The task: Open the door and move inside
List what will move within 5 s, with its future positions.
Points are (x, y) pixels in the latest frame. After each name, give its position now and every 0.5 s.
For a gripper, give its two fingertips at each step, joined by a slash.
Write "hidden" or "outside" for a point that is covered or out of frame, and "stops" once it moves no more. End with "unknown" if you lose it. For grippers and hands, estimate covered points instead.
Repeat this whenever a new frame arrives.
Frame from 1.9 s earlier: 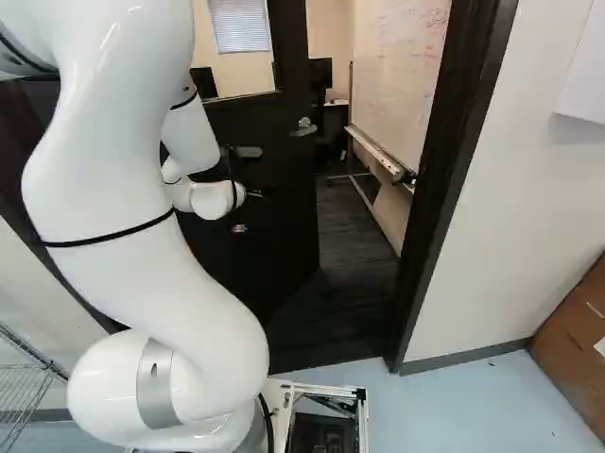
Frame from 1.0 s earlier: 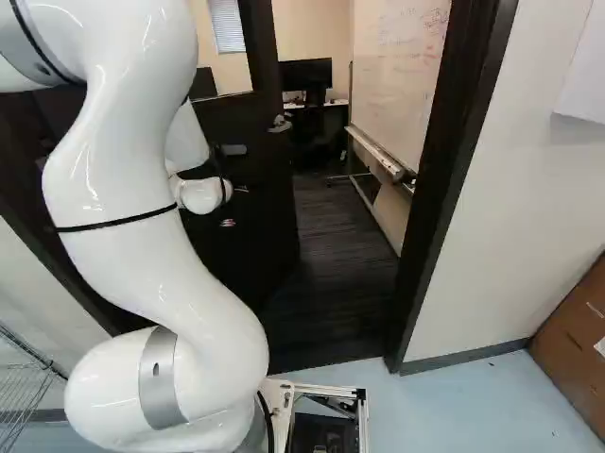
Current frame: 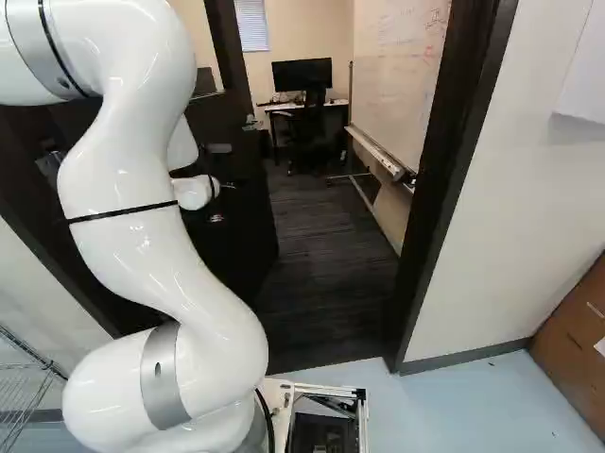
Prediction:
dark wooden door with window: (165, 162) (158, 162) (151, 162) (145, 162) (139, 162) stops
black two-finger gripper: (206, 173)/(241, 175) (200, 172)/(234, 174) (195, 171)/(229, 173) (190, 171)/(223, 173) (186, 171)/(219, 173) (185, 171)/(218, 173) (192, 170)/(226, 172) (200, 169)/(234, 171) (210, 169)/(245, 171) (220, 169)/(256, 171) (226, 171)/(262, 173)

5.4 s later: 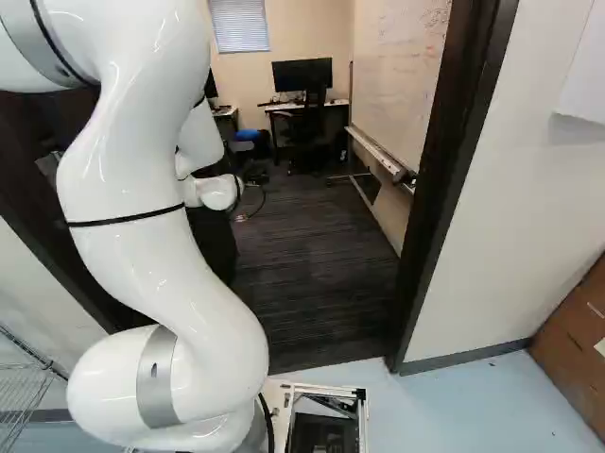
dark wooden door with window: (137, 162) (137, 162) (137, 162) (137, 162) (137, 162) (137, 162) (137, 162) (137, 162) (133, 165) (119, 173) (111, 185)
black two-finger gripper: (229, 173)/(266, 174) (232, 176)/(270, 176) (236, 180)/(278, 181) (242, 190)/(288, 191) (245, 199)/(295, 201) (247, 208)/(300, 210) stops

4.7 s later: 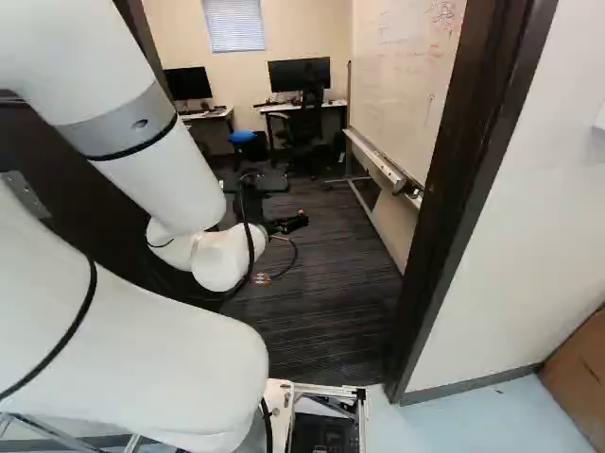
dark wooden door with window: (112, 177) (111, 191) (110, 210) (106, 225) (99, 236) (93, 245) (83, 257) (69, 274) (54, 302) (42, 351) (38, 396)

